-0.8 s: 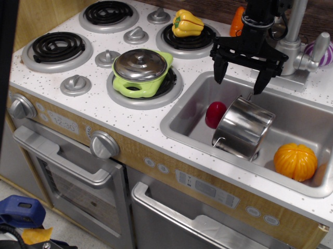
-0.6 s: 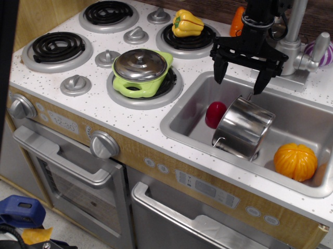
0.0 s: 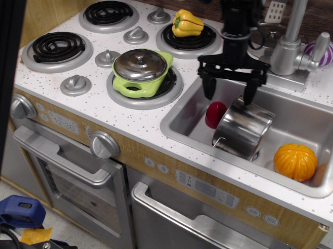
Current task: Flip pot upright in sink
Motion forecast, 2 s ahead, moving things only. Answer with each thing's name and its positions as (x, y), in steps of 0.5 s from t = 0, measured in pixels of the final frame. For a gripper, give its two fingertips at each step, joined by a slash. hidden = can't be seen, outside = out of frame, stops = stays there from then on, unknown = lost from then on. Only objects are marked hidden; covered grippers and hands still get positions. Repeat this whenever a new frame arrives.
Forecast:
black robot gripper: (210, 100)/(247, 104) (219, 102)/(255, 101) (225, 116)/(260, 108) (233, 123)/(267, 116) (240, 129)/(274, 124)

